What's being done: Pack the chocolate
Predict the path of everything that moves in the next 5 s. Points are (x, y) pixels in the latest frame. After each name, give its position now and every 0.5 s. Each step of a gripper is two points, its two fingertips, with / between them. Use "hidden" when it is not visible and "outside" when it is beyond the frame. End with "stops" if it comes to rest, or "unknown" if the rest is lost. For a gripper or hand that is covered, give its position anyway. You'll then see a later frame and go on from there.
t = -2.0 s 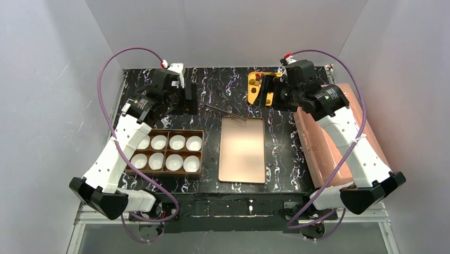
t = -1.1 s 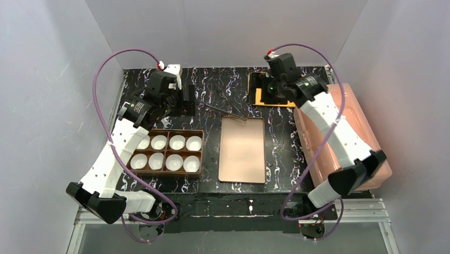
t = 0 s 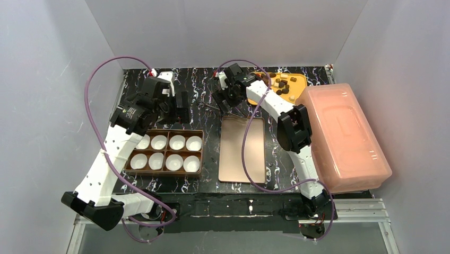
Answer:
metal tongs: (224, 112) (224, 112) (224, 112) (224, 111) (224, 109) (224, 109) (227, 109) (235, 94) (253, 86) (277, 91) (278, 95)
left gripper: (184, 93)/(185, 122) (184, 94)/(184, 123) (184, 94)/(185, 123) (184, 94)/(185, 123) (186, 94)/(186, 123) (186, 95)/(186, 124) (187, 96)/(187, 124) (187, 98)/(187, 125) (186, 103)/(186, 129) (186, 106)/(186, 132) (186, 107)/(186, 133)
right gripper: (216, 96)/(225, 112) (217, 96)/(227, 112) (217, 97)/(226, 113) (218, 100)/(226, 114) (221, 104)/(226, 112) (223, 106)/(227, 113) (225, 105)/(229, 112) (230, 92)/(233, 99) (246, 85)/(248, 93) (270, 92)/(272, 99) (272, 94)/(274, 102)

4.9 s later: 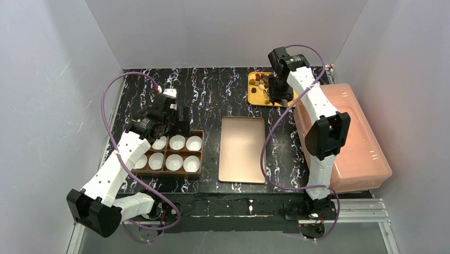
metal tongs: (279, 93) (275, 98) (272, 100) (272, 98) (272, 95) (260, 94) (232, 103) (199, 118) (172, 132) (163, 138) (159, 141)
left gripper: (186, 107)/(186, 133) (186, 107)/(186, 133) (186, 107)/(186, 133) (185, 106)/(185, 132) (185, 102)/(185, 129) (182, 97)/(183, 125) (176, 90)/(179, 119) (164, 87)/(171, 118) (154, 87)/(164, 119) stops
right gripper: (273, 93)/(274, 101) (271, 96)/(273, 104) (269, 98)/(271, 105) (269, 96)/(271, 103) (268, 93)/(270, 100) (257, 92)/(259, 99) (231, 99)/(233, 107) (199, 115)/(202, 123) (174, 129)/(176, 138) (165, 135)/(168, 144) (161, 138)/(164, 147)

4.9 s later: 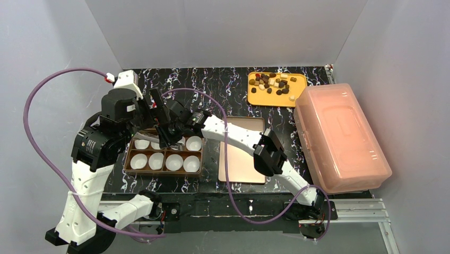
metal tongs: (159, 141) (159, 141) (177, 131) (210, 113) (242, 95) (260, 90) (260, 92) (261, 93) (263, 90) (267, 89) (272, 89)
left gripper: (155, 90)/(165, 121) (155, 90)/(165, 122) (159, 91)/(168, 122) (165, 93)/(172, 123) (171, 95)/(176, 124) (174, 96)/(178, 125) stops
right gripper: (161, 138)/(164, 147) (160, 137)/(163, 147) (177, 127)/(180, 137) (208, 110)/(211, 119) (240, 92)/(242, 101) (256, 87)/(258, 96) (256, 90)/(258, 99) (256, 91)/(258, 99) (257, 89)/(259, 98) (261, 88)/(263, 97) (266, 89)/(268, 97)

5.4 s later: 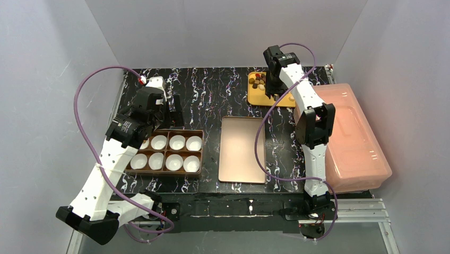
metal tongs: (273, 90) (277, 91) (274, 94) (276, 92) (278, 90) (250, 96) (194, 122) (175, 134) (172, 138) (173, 136) (184, 128)
dark chocolate piece: hidden (269, 91) (269, 91) hidden hidden hidden hidden hidden (158, 142) (158, 144) (157, 146)
left gripper: (176, 96)/(179, 125) (177, 96)/(180, 125) (177, 96)/(180, 125) (177, 95)/(180, 124) (176, 94)/(179, 124) (167, 89)/(173, 119) (156, 87)/(166, 118) stops
right gripper: (267, 89)/(269, 98) (271, 90)/(273, 98) (269, 92)/(271, 100) (271, 90)/(273, 97) (273, 88)/(276, 95) (248, 93)/(250, 100) (195, 118)/(197, 126) (177, 132)/(180, 140) (174, 135)/(177, 144) (174, 133)/(177, 142) (182, 124)/(185, 133)

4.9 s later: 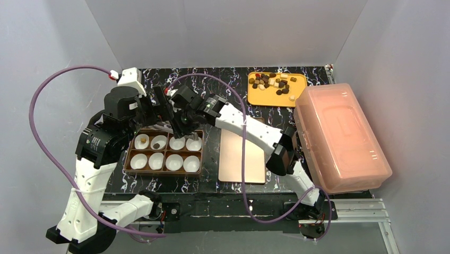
metal tongs: (176, 132) (223, 105) (258, 89) (272, 90) (279, 93) (281, 95) (280, 95) (276, 94) (270, 93) (256, 93) (227, 108)
left gripper: (158, 88)/(168, 119) (163, 90)/(171, 121) (171, 94)/(176, 124) (175, 96)/(179, 125) (176, 96)/(180, 126) (176, 96)/(180, 126) (177, 96)/(180, 126) (177, 96)/(180, 125) (177, 96)/(180, 125) (175, 93)/(179, 123) (173, 90)/(177, 120)
right gripper: (175, 128)/(179, 138) (220, 100)/(223, 109) (254, 85)/(256, 93) (266, 88)/(268, 96) (273, 91)/(275, 100) (275, 92)/(277, 100) (275, 93)/(277, 100) (272, 92)/(274, 99) (267, 91)/(270, 98) (254, 91)/(256, 98) (226, 104)/(228, 113)

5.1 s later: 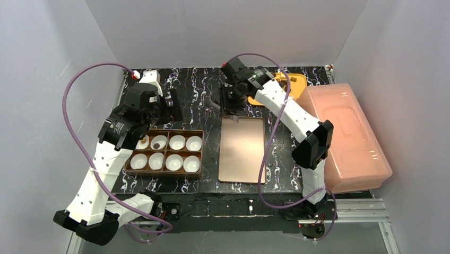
metal tongs: (224, 110) (208, 123) (193, 136) (191, 138) (188, 136) (211, 121) (241, 102) (269, 86) (279, 86) (285, 85) (285, 86)
right gripper: (222, 106)/(224, 114) (207, 119)/(210, 128) (193, 132)/(196, 141) (191, 136)/(194, 145) (188, 133)/(191, 144) (210, 118)/(213, 128) (238, 100)/(241, 109) (265, 84)/(267, 93) (272, 85)/(274, 93) (277, 84)/(279, 91) (277, 86)/(279, 93)

